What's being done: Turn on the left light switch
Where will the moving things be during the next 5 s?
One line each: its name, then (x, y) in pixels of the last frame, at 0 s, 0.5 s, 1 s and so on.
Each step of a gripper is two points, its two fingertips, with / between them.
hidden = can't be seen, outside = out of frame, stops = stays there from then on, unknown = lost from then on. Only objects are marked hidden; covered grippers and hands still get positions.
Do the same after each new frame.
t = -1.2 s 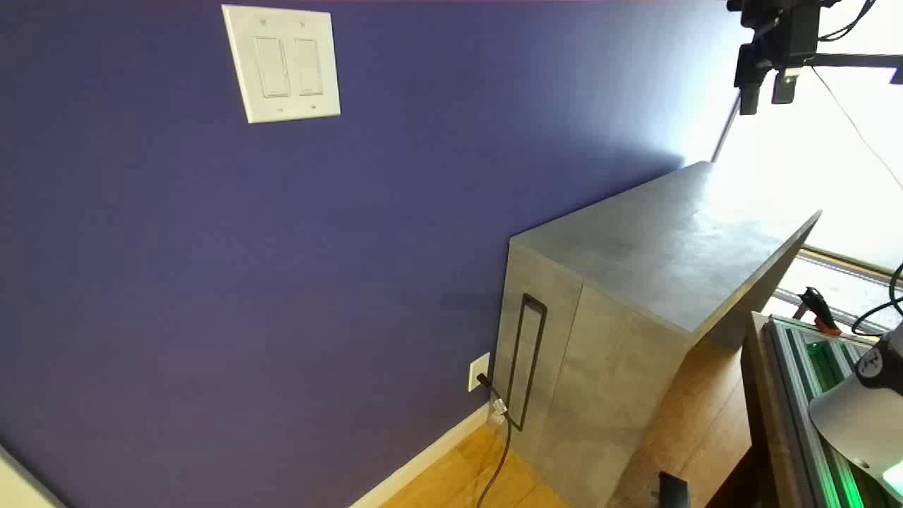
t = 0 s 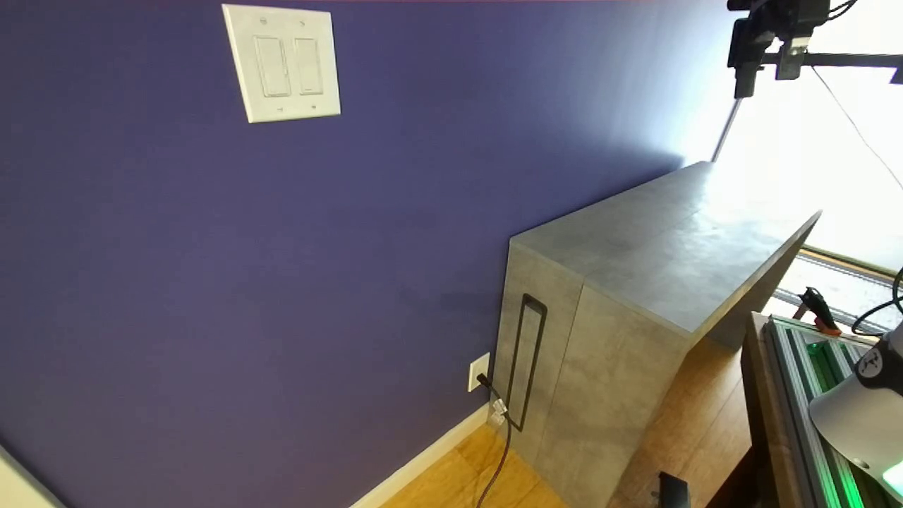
gripper: (744, 97)/(782, 82) (766, 54)/outside (646, 28)/outside (539, 43)/(482, 9) (507, 45)/(440, 21) (497, 39)/(427, 11) (417, 33)/(370, 18) (334, 27)/(330, 26) (293, 42)/(292, 42) (284, 54)/(283, 54) (274, 54)/(273, 53)

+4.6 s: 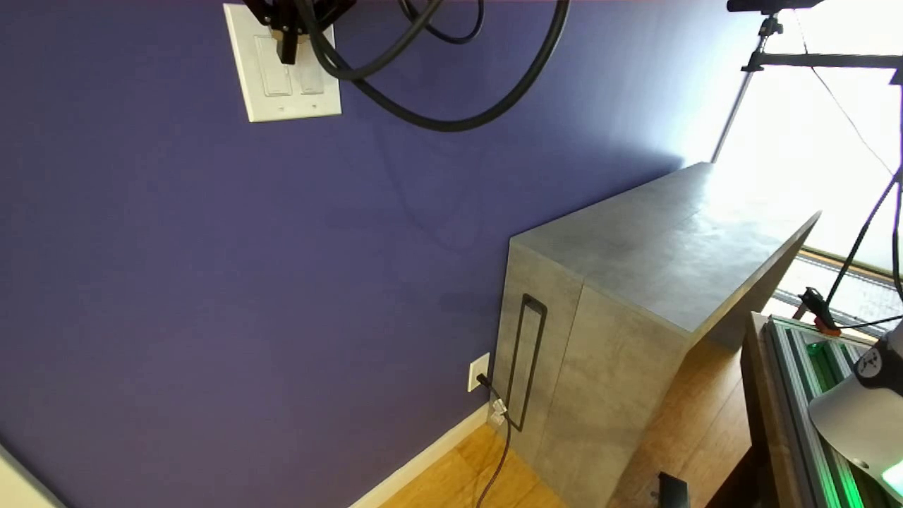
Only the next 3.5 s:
gripper: (282, 54)/(281, 53) (272, 55)/(271, 55) (268, 57)/(267, 57) (269, 54)/(268, 55) (290, 81)/(289, 82) (343, 39)/(313, 43) outside outside

